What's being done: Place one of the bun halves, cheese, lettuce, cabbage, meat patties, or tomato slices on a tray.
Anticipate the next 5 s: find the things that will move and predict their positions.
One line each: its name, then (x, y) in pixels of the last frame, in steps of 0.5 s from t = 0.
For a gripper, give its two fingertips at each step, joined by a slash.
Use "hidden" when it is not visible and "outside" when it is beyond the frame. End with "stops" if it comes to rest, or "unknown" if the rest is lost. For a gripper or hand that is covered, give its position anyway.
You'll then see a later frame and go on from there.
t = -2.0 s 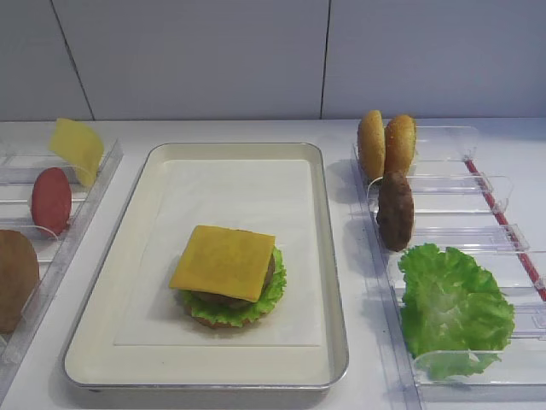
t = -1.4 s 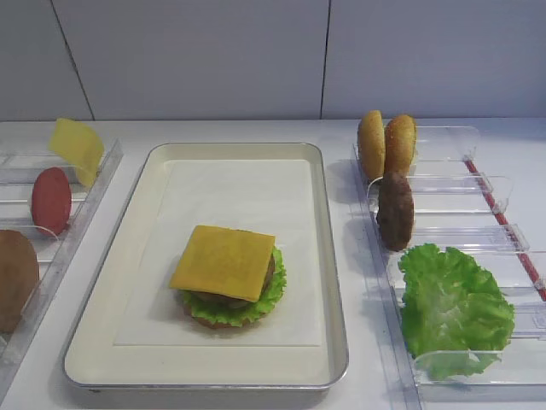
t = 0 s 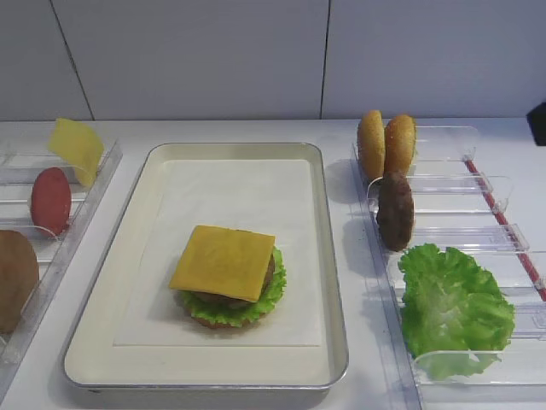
sesame top bun half: (371, 147) (371, 147) (371, 147) (371, 147) (371, 147) (371, 147) (371, 147) (371, 147) (390, 122) (413, 91) (436, 61)
robot's right gripper: (543, 118)/outside (438, 85)/(477, 81) (378, 83)/(418, 84) (357, 83)/(392, 85) (355, 101)/(387, 102) (350, 115)/(379, 115) (354, 126)/(380, 125) (356, 125)/(377, 125) (355, 71)/(376, 71) (380, 30)/(404, 29) (410, 25)/(437, 24)

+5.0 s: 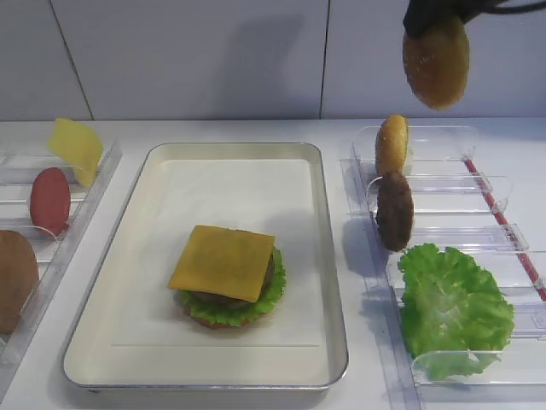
sesame top bun half: (436, 61) (404, 167) (343, 191) (279, 211) (237, 232) (221, 237) (220, 241) (222, 245) (228, 250) (226, 246) (230, 251)
robot's right gripper: (410, 25)/(437, 24) (404, 147)/(428, 148) (326, 149)/(345, 157) (269, 159)/(283, 174) (249, 197)/(259, 213) (228, 196)/(239, 212) (227, 203)/(240, 217) (226, 208)/(238, 222) (220, 204)/(246, 233) (215, 196)/(244, 219) (228, 208)/(260, 220)

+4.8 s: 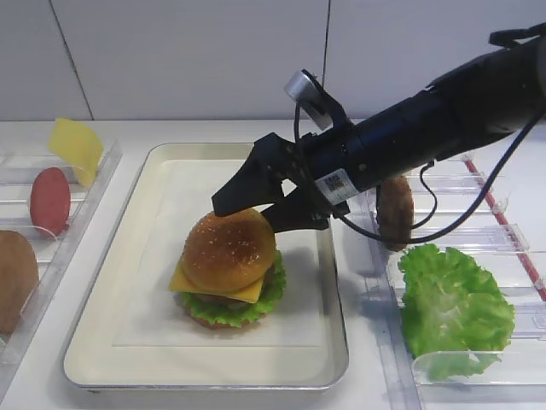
robot's right gripper: (223, 208)/(254, 223) (240, 209)/(273, 217) (253, 196)/(284, 199) (292, 154)/(318, 152) (370, 91)/(397, 82) (500, 40)/(536, 25) outside outside stops

